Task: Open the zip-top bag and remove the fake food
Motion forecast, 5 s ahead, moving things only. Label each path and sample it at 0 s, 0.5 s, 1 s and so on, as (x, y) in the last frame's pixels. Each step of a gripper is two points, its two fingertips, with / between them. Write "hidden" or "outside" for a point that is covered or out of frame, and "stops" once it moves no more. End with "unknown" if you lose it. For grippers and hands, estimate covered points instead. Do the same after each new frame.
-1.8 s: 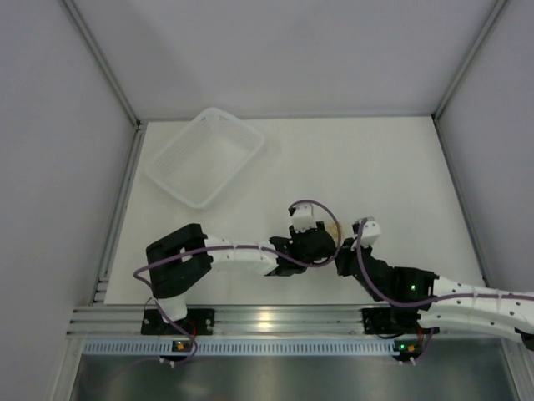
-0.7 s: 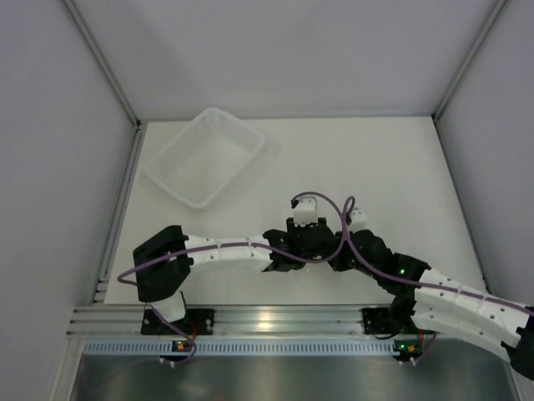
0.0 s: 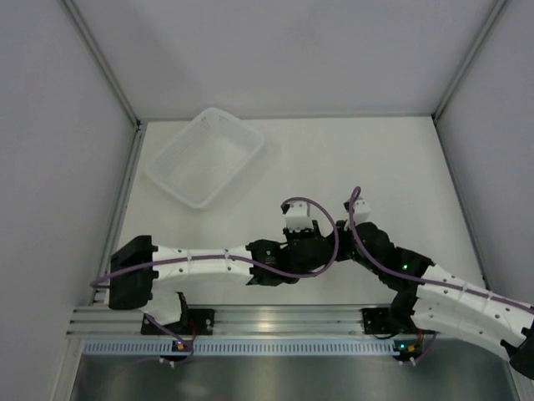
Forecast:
clear zip-top bag: hidden (320, 236) (326, 249) (325, 238) (312, 237) (300, 241) (295, 246) (297, 247) (300, 245) (303, 243) (303, 241)
yellow fake food: hidden (317, 238) hidden (324, 236) (308, 238) (295, 241) (291, 245) (294, 245) (297, 243) (301, 242) (300, 240)
robot's left gripper: (315, 239)/(323, 238) (312, 235)/(313, 235) (326, 237)/(326, 237) (305, 228)/(305, 228) (294, 222)/(294, 222) (278, 221)/(278, 221) (299, 227)/(299, 227) (297, 233)/(297, 233) (299, 238)/(299, 238) (302, 239)/(307, 238) (295, 235)/(303, 235)
robot's right gripper: (321, 240)/(321, 240) (322, 234)/(322, 234) (329, 238)/(329, 238) (334, 232)/(334, 232) (326, 233)/(326, 233) (314, 239)/(314, 239) (303, 236)/(303, 236) (301, 233)/(301, 233) (305, 234)/(306, 234) (313, 239)/(313, 239) (314, 239)/(314, 239)

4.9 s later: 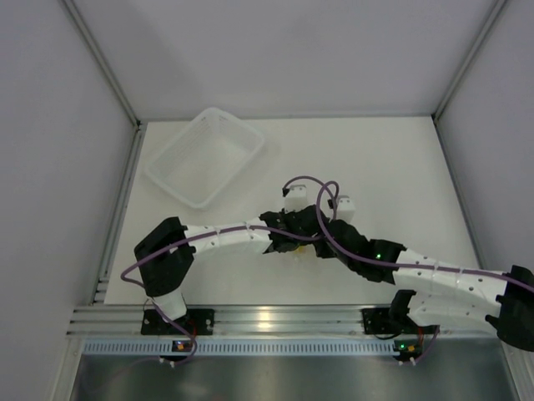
clear zip-top bag: (303, 241) (302, 240) (302, 239) (302, 239) (300, 237) (295, 235) (291, 234) (290, 233) (288, 232) hidden hidden
robot's left gripper: (297, 234)/(305, 234) (289, 237)/(303, 237) (284, 236)/(302, 236) (283, 237)/(303, 237) (282, 235)/(300, 236) (274, 232)/(291, 232) (271, 232)/(292, 233) (270, 233)/(290, 233) (269, 233)/(289, 232) (260, 227)/(280, 223) (262, 224)/(276, 221)
robot's right gripper: (314, 239)/(314, 239) (313, 239)/(313, 239) (312, 238)/(312, 238) (313, 239)/(313, 239) (310, 239)/(310, 239) (303, 236)/(303, 236) (302, 237)/(302, 237) (301, 236)/(301, 236) (300, 235)/(300, 235) (291, 233)/(291, 233) (290, 233)/(290, 233)

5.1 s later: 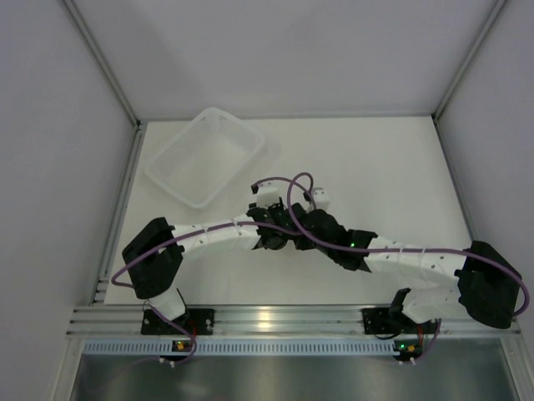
clear zip-top bag: hidden hidden hidden (286, 233) (289, 236) hidden hidden (296, 227) (298, 225) (302, 227) (304, 231)
yellow fake food: hidden hidden hidden hidden (286, 233) hidden hidden (294, 231) hidden hidden (301, 231)
robot's left gripper: (263, 224)/(275, 221) (272, 223)/(279, 222) (272, 223)/(279, 222) (277, 220)/(279, 220) (283, 223)/(283, 223) (287, 227)/(288, 227) (290, 229)/(290, 229) (288, 239)/(288, 239) (290, 225)/(290, 225) stops
robot's right gripper: (290, 234)/(290, 234) (295, 236)/(295, 236) (293, 237)/(293, 237) (291, 230)/(291, 230) (293, 233)/(293, 233) (293, 230)/(293, 230) (295, 232)/(295, 232) (302, 220)/(302, 220) (295, 220)/(295, 220) (297, 219)/(297, 219) (299, 223)/(299, 223)

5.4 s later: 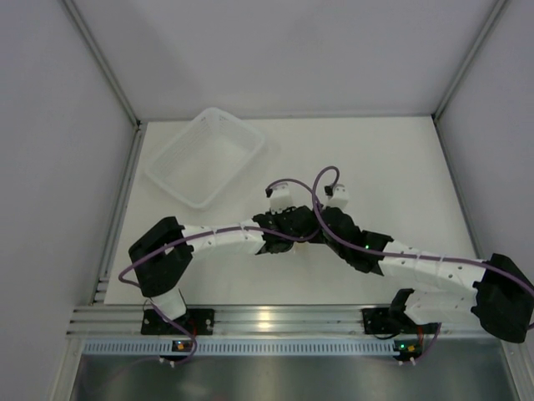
robot's left gripper: (287, 227)/(290, 226) (290, 228)/(293, 227) (292, 229)/(292, 229) (296, 231)/(296, 231) (287, 225)/(290, 225) (276, 223)/(291, 221) (279, 224)/(297, 222) (280, 221)/(299, 221) (282, 215)/(302, 217) (290, 227)/(308, 231) (299, 231)/(319, 237)
robot's right gripper: (299, 224)/(299, 224) (304, 226)/(304, 226) (305, 226)/(305, 226) (305, 223)/(305, 223) (300, 223)/(300, 223) (301, 226)/(301, 226) (306, 226)/(306, 226) (307, 227)/(307, 227) (308, 226)/(308, 226) (309, 236)/(309, 236) (322, 242)/(322, 242)

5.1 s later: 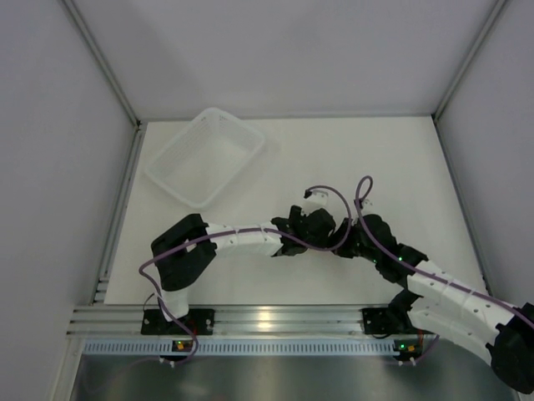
clear zip-top bag: hidden hidden hidden (313, 238) (312, 258) (321, 259) (329, 258) (331, 254) (325, 246) (317, 241) (311, 239)
yellow fake food: hidden hidden hidden (309, 239) (309, 260) (317, 260) (324, 259) (326, 260) hidden (314, 242) (310, 241)
robot's left gripper: (300, 231)/(320, 237) (302, 230)/(321, 235) (303, 224)/(321, 227) (289, 224)/(308, 227) (298, 245)/(316, 251) (308, 248)/(327, 255) (321, 251)/(334, 256) (319, 246)/(333, 250) (315, 245)/(327, 251) (304, 240)/(317, 246) (301, 242)/(314, 247)
robot's right gripper: (323, 242)/(323, 242) (325, 243)/(325, 243) (327, 238)/(327, 238) (310, 235)/(310, 235) (316, 253)/(316, 253) (328, 255)/(328, 255) (335, 255)/(335, 255) (338, 243)/(338, 243) (329, 241)/(329, 241) (327, 232)/(327, 232) (315, 232)/(316, 232)

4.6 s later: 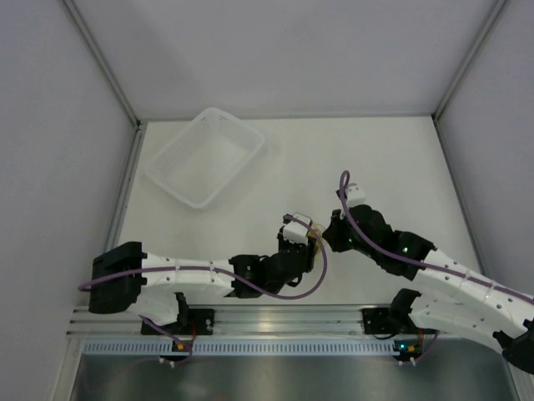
clear zip-top bag: (315, 240) (310, 238) (303, 237) (301, 238) (303, 237) (305, 236) (306, 236) (301, 234) (295, 229) (296, 221) (309, 218)
yellow fake food: (314, 242) (309, 241) (303, 240) (301, 240) (302, 238) (305, 238) (304, 237) (297, 234) (291, 229) (291, 221) (293, 227)
robot's left gripper: (303, 242)/(316, 247) (300, 242)/(313, 246) (294, 241)/(307, 245) (289, 242)/(302, 245) (292, 243)/(305, 246) (294, 242)/(307, 245) (294, 240)/(307, 244) (287, 235)/(300, 237) (281, 230)/(294, 228) (284, 220)/(295, 216) (286, 226)/(295, 222)
robot's right gripper: (324, 233)/(324, 233) (313, 232)/(317, 231) (309, 239)/(315, 236) (308, 238)/(308, 238) (310, 232)/(310, 232) (310, 224)/(310, 224) (314, 221)/(314, 221) (308, 225)/(308, 225) (304, 229)/(304, 229) (307, 221)/(308, 221) (313, 214)/(313, 214)

